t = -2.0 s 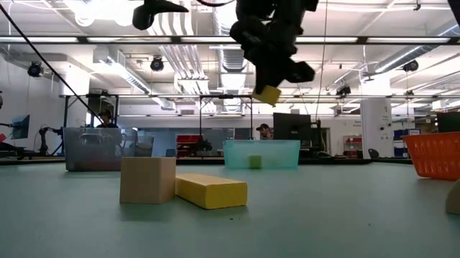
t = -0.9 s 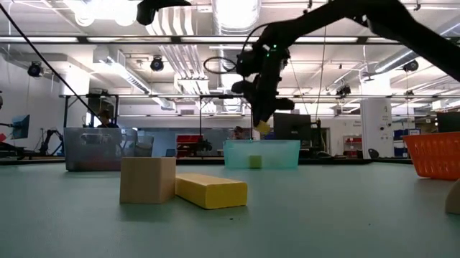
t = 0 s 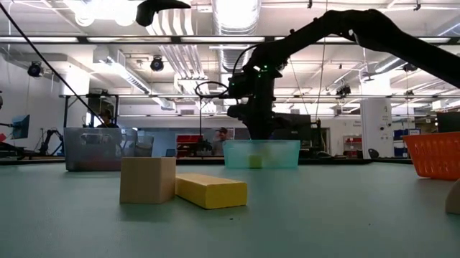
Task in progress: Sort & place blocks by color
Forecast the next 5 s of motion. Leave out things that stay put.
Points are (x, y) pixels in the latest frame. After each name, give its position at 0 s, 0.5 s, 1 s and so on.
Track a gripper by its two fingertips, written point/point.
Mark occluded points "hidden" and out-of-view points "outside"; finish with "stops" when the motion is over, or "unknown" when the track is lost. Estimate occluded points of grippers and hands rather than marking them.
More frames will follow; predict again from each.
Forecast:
robot's left gripper: (189, 6)/outside (188, 6)/outside outside outside outside outside outside stops
robot's right gripper: (256, 147)/(259, 148) (255, 147)/(261, 148) (262, 103)/(267, 105) (265, 13)/(271, 20) outside outside outside outside outside outside outside/(455, 125)

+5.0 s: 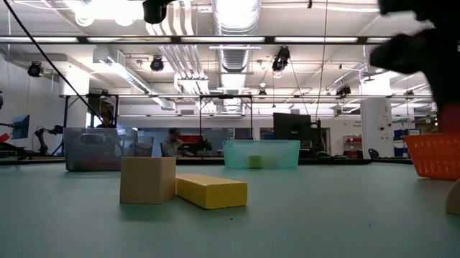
red block: (452, 120) hidden hidden hidden hidden hidden hidden hidden (179, 69) (126, 115) (125, 141)
robot's left gripper: outside outside outside outside outside outside outside outside (180, 70)/(187, 64) (121, 117)/(128, 116) (115, 139)/(122, 138)
robot's right gripper: outside/(455, 125) (278, 1)/(280, 13) outside outside outside outside outside outside outside outside outside

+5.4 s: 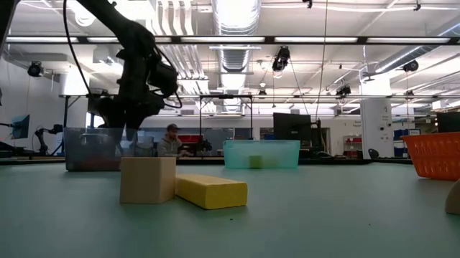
wooden arch block: (456, 198) (456, 198) (456, 198) (456, 198) (456, 198) (456, 198) (449, 187) (415, 133) (380, 79) (397, 78) (443, 99)
robot's left gripper: (117, 138)/(128, 137) (132, 111)/(143, 107) (184, 46)/(192, 31) (192, 31)/(199, 14) (191, 29)/(197, 12) stops
robot's right gripper: outside outside outside outside outside outside outside outside (379, 80)/(388, 84) (396, 80)/(403, 83) (452, 99)/outside

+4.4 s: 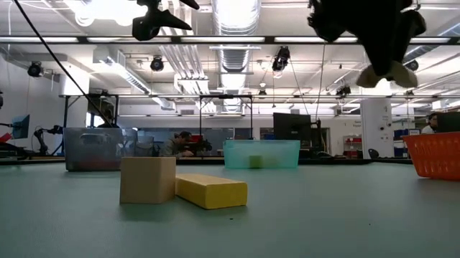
wooden arch block: (387, 75) (440, 93) (454, 122) (454, 130) hidden hidden hidden hidden hidden hidden hidden
robot's left gripper: (189, 28)/(195, 10) (189, 28)/(196, 11) (190, 31)/(197, 14) (190, 33)/(197, 16) (190, 33)/(197, 16) (187, 30)/(194, 11) (156, 59)/(171, 37) (129, 61)/(141, 38) (142, 61)/(124, 28) (167, 100)/(147, 70) (167, 118)/(146, 97)
robot's right gripper: (382, 76)/(390, 79) (445, 94)/(453, 97) outside outside outside (368, 65)/(381, 74) (324, 53)/(334, 61) (313, 63)/(321, 69) stops

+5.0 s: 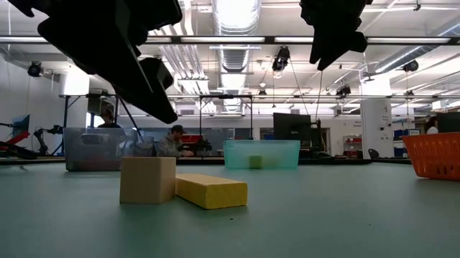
robot's left gripper: (167, 118)/(146, 97) (182, 136)/(165, 122) (168, 163)/(144, 156) (163, 167)/(147, 164) (145, 153)/(129, 149) (192, 6)/outside outside outside outside outside outside
robot's right gripper: (313, 64)/(319, 70) (313, 64)/(319, 70) (313, 64)/(319, 70) (313, 64)/(319, 70) (312, 64)/(319, 70) outside outside outside outside outside outside

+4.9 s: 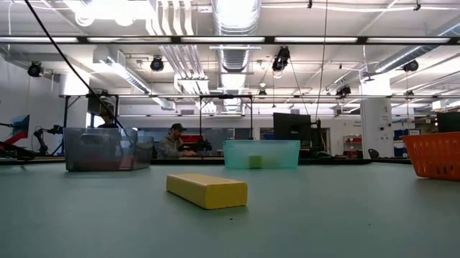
wooden cube: hidden hidden hidden hidden (324, 2) (385, 38) (428, 65) hidden hidden hidden hidden
robot's right gripper: outside outside outside outside outside/(327, 1) (381, 36)/(387, 42) (438, 71)/(449, 76) outside outside outside (379, 58)/(396, 69)

